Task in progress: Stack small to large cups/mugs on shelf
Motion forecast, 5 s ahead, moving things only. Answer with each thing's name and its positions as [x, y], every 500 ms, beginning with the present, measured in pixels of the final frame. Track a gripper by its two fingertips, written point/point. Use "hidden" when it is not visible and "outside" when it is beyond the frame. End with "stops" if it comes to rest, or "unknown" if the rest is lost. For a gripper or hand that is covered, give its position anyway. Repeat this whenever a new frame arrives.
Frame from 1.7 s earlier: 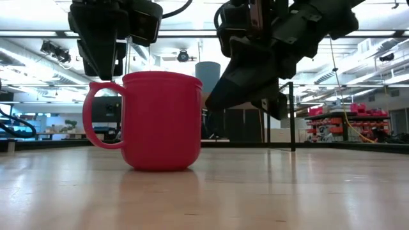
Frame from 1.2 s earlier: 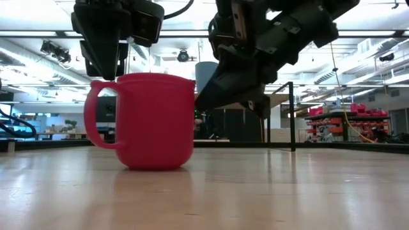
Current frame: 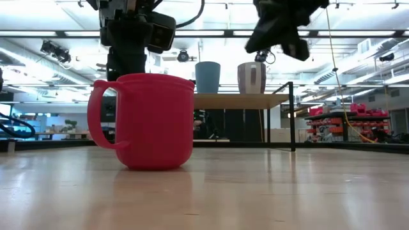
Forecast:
red mug: [148, 121] [148, 121] [149, 121] [153, 121] [153, 120] [153, 120] [153, 120] [153, 120] [153, 120] [155, 120] [158, 120]
robot's left gripper: [138, 87]/[139, 80] [139, 87]/[141, 77] [141, 90]/[146, 81] [136, 102]/[141, 93] [142, 92]/[144, 83] [150, 78]/[151, 66] [153, 89]/[156, 81] [143, 99]/[146, 91] [146, 111]/[150, 104] [161, 91]/[162, 90] [157, 95]/[157, 94]
robot's right gripper: [247, 51]/[248, 53] [280, 95]/[282, 97] [286, 91]/[287, 93] [284, 86]/[287, 88] [286, 83]/[289, 86] [286, 83]/[289, 86] [290, 86]/[292, 88] [289, 85]/[292, 88] stops

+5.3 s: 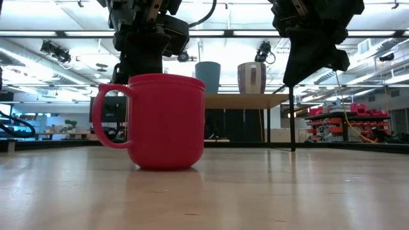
red mug: [158, 121] [158, 121] [160, 115] [162, 109] [164, 103] [165, 71] [167, 57] [168, 64] [168, 79] stops
robot's left gripper: [156, 96]/[158, 93] [155, 98]/[159, 91] [151, 101]/[154, 95] [152, 108]/[155, 103] [159, 98]/[159, 97] [161, 67]/[161, 66] [159, 47]/[159, 47] [159, 61]/[159, 61] [158, 72]/[158, 72] stops
robot's right gripper: [287, 84]/[289, 86] [287, 84]/[289, 86] [286, 83]/[289, 86] [281, 78]/[284, 81] [279, 76]/[282, 79] [280, 77]/[281, 78] [280, 68]/[281, 69] [284, 47]/[284, 48] stops

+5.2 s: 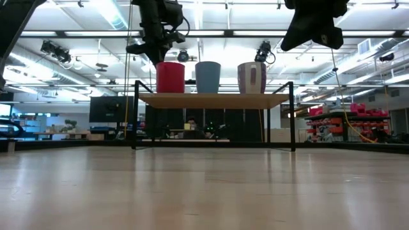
robot's left gripper: [159, 71]/[159, 71] [158, 72]/[160, 71] [159, 72]/[160, 71] [158, 72]/[162, 71] [159, 65]/[164, 63] [148, 31]/[151, 28] outside [110, 16]/[113, 13] outside [112, 10]/[111, 3] outside
robot's right gripper: [284, 50]/[284, 50] [284, 50]/[284, 50] [284, 50]/[284, 50] [284, 50]/[284, 50] [285, 50]/[285, 51] [286, 51]/[287, 52] [290, 34]/[290, 35] [296, 3]/[296, 4] outside outside outside

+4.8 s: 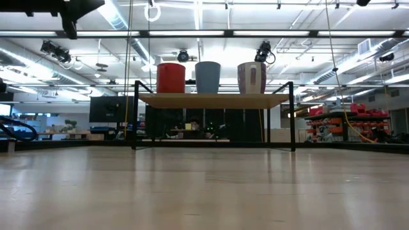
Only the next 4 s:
robot's left gripper: [107, 4]/outside outside [109, 37]/[108, 30] [112, 63]/[112, 58] stops
robot's right gripper: outside outside outside outside [346, 38]/[345, 39] [346, 34]/[345, 35] stops

